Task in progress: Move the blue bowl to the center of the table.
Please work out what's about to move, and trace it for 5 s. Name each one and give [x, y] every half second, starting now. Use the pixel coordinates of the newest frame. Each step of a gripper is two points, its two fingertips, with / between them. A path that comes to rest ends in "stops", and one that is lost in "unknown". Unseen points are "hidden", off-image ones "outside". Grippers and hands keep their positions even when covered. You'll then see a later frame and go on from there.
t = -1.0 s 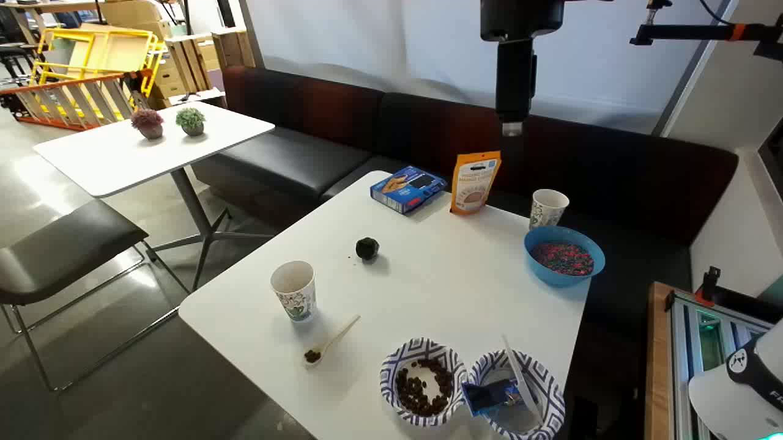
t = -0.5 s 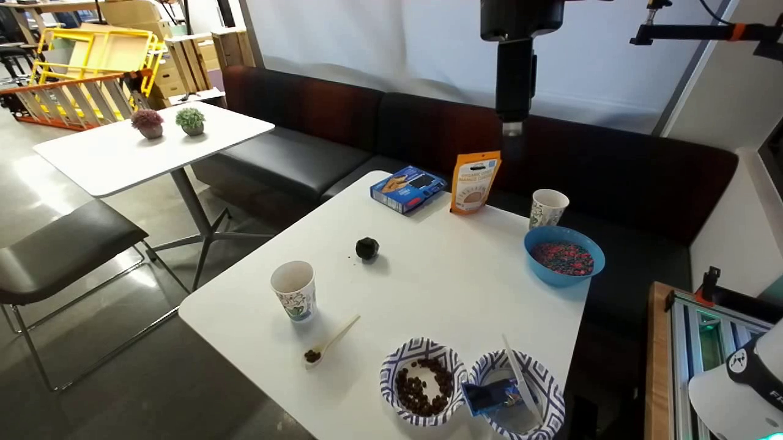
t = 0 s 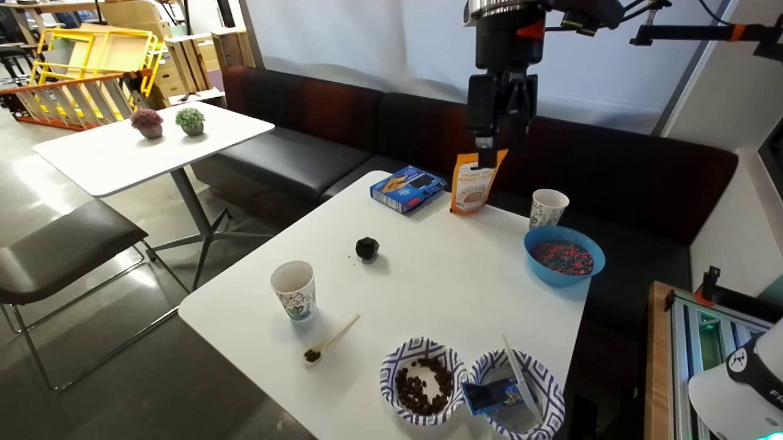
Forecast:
blue bowl: [564, 255] [564, 255] [564, 255] [564, 255] [564, 255] [564, 255] [564, 255] [564, 255] [564, 257] [556, 253] [528, 240]
gripper: [517, 155]/[490, 167] [522, 195]/[484, 204] [557, 228]/[514, 234] [573, 227]/[528, 231] [559, 226]/[517, 227] [550, 238]/[519, 239] [532, 243]/[519, 244] [529, 245]/[509, 247] [529, 255]/[519, 256] [523, 253]/[521, 253] [493, 242]/[491, 243]

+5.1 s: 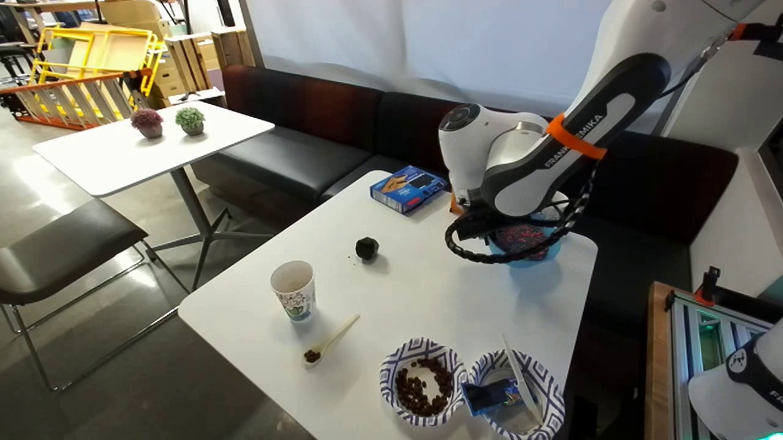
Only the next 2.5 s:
blue bowl: [524, 238] [500, 230] [472, 232] [450, 258] [446, 271] [444, 271]
gripper: [489, 241]/[487, 241] [464, 237]/[462, 238] [443, 240]/[442, 242] [421, 260]/[420, 261] [419, 268]/[418, 270] [413, 277]/[412, 278]

